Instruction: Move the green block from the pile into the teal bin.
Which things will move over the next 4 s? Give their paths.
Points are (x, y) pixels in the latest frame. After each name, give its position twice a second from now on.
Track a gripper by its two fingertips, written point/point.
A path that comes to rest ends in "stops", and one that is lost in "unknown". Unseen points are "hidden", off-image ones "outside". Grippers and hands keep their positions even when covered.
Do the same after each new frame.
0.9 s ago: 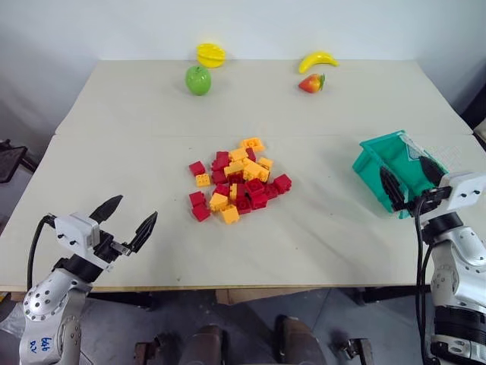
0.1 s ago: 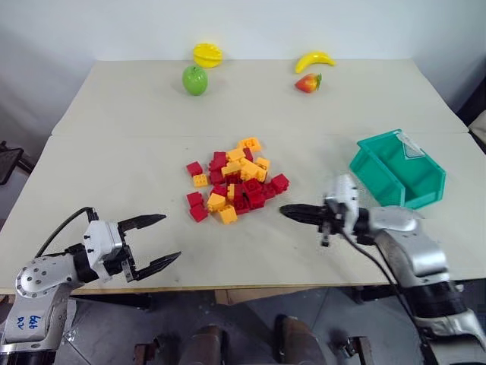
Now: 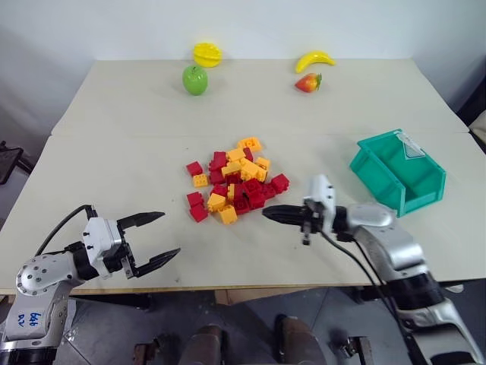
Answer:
green block: hidden hidden (245, 187) (248, 186) (247, 187) (247, 187) (278, 176) (330, 158) (392, 147)
orange T-shaped block: (253, 170) (259, 149) (266, 128) (271, 124) stops
red block: (252, 187) (266, 170) (280, 152) stops
left gripper: (165, 213)/(181, 248) (164, 203)/(183, 234) (164, 192)/(186, 220) (165, 192)/(186, 221) (168, 194)/(188, 224) (172, 195)/(190, 227) (186, 188)/(204, 221) (204, 174)/(222, 209) (218, 167)/(235, 201)
right gripper: (262, 212)/(264, 211) (266, 199)/(268, 197) (270, 185)/(272, 184) (282, 185)/(284, 180) (264, 190)/(267, 179) (247, 194)/(249, 178) (275, 182)/(281, 166) (328, 160)/(339, 146) (388, 148)/(408, 136)

